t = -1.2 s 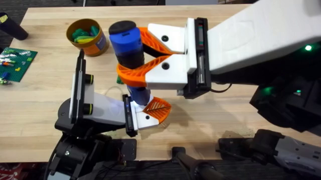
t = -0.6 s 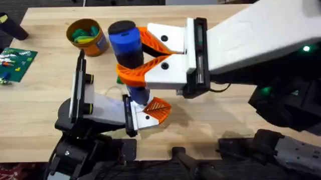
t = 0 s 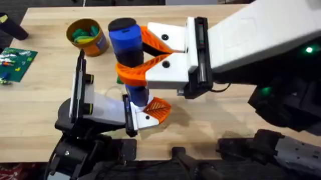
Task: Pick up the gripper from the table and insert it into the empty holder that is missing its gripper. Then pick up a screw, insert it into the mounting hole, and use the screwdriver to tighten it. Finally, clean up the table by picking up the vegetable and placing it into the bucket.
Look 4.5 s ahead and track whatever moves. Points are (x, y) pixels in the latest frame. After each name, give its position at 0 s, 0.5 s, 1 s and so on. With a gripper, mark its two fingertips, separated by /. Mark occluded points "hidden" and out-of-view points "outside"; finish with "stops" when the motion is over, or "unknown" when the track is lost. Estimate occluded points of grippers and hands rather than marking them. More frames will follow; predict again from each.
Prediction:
blue and black electric screwdriver: (130, 62) (131, 62) (137, 60) (136, 61) (134, 62) (134, 62) (134, 61) (136, 61) (137, 61) (137, 64)
right gripper: (116, 66)/(119, 35) (117, 66)/(121, 35) (123, 64)/(127, 33) (122, 64)/(125, 34) (121, 65)/(124, 35) (120, 65)/(124, 35) (121, 65)/(125, 35) (122, 65)/(126, 34) (123, 65)/(126, 35) (124, 67)/(127, 37)

